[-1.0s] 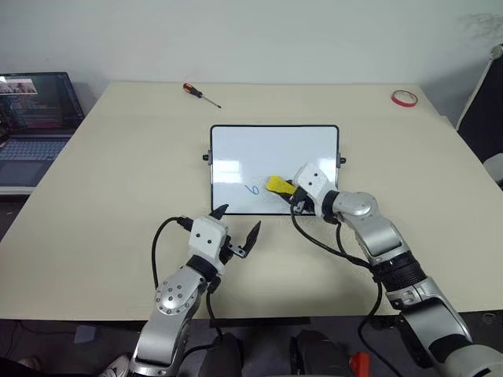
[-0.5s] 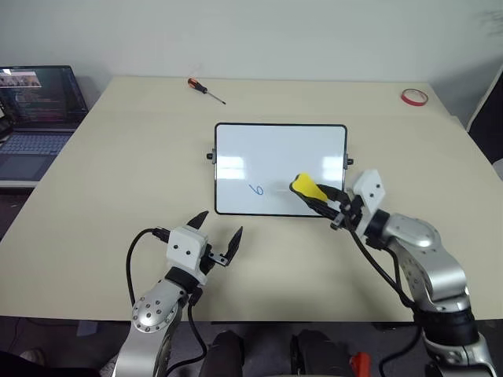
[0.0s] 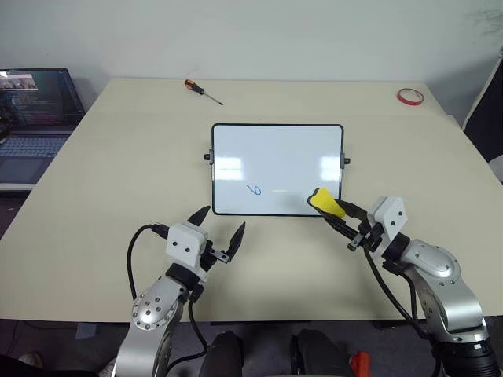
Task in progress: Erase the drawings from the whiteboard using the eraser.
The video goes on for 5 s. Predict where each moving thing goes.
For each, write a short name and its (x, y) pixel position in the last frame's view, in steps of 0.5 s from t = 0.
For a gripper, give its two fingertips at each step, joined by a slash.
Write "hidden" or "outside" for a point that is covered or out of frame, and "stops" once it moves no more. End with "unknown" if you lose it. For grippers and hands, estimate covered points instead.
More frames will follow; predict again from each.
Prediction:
yellow and black eraser: (326, 203) (304, 185) (264, 166) (255, 202) (267, 170) (258, 214) (254, 175) (249, 202) (254, 177) (251, 195) (264, 182)
left gripper: (211, 206)/(245, 221) (210, 207)/(244, 224) (208, 214)/(243, 229) (208, 218)/(243, 232) (209, 218)/(244, 232) (214, 212)/(249, 228) (214, 215)/(248, 230) (215, 217)/(249, 232) (214, 215)/(248, 230) (215, 212)/(250, 227) (218, 206)/(251, 222)
right gripper: (319, 211)/(335, 200) (298, 193)/(312, 181) (259, 172)/(268, 161) (251, 209)/(258, 196) (263, 177)/(273, 166) (254, 220)/(261, 207) (250, 182)/(259, 170) (246, 209)/(254, 197) (251, 185)/(261, 172) (248, 202)/(257, 189) (258, 190)/(270, 177)

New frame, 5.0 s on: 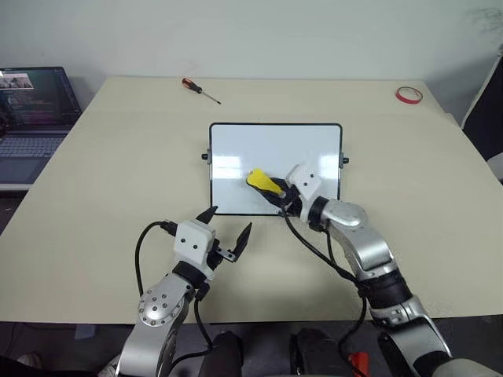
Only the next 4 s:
yellow and black eraser: (264, 182) (300, 180) (329, 183) (402, 199) (402, 224) (394, 223) (390, 226) stops
left gripper: (218, 206)/(251, 222) (220, 205)/(254, 222) (223, 207)/(256, 225) (277, 185)/(303, 217) (304, 201)/(317, 239) (304, 203)/(315, 242) (302, 203)/(314, 240) (279, 194)/(298, 225) (247, 179)/(276, 203)
right gripper: (258, 190)/(270, 177) (293, 188)/(308, 176) (321, 189)/(337, 179) (392, 204)/(409, 201) (392, 226)/(409, 221) (385, 227)/(401, 220) (380, 227)/(398, 221) (380, 219)/(403, 221) (385, 212)/(409, 225)

